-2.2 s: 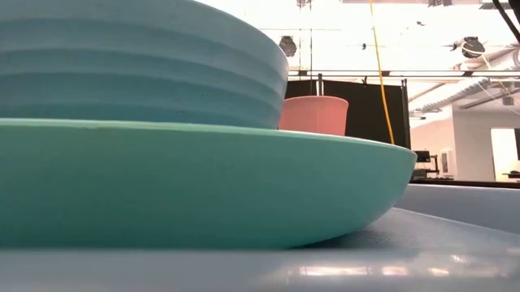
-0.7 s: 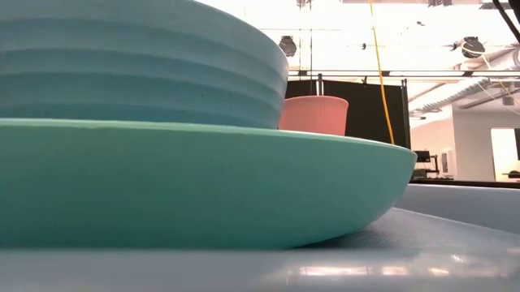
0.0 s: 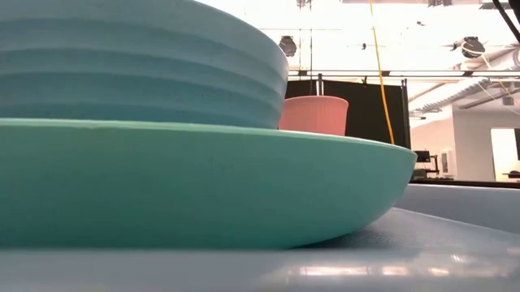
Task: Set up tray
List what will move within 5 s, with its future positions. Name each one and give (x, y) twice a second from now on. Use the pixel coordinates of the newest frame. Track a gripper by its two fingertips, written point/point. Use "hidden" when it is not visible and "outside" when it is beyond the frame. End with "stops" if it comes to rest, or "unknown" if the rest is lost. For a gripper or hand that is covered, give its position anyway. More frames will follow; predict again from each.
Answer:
black robot gripper: outside outside outside outside outside outside (453, 111)/(459, 109) (500, 107)/(504, 106) outside outside outside

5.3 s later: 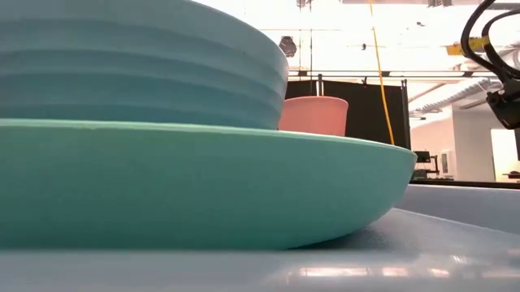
small black plastic object: hidden hidden hidden hidden hidden (515, 140) (506, 114) (493, 76) (467, 41) (422, 20) hidden
black robot gripper: outside outside outside outside outside outside outside (483, 83)/(497, 86) (456, 52)/(470, 57) (410, 29)/(424, 37) outside

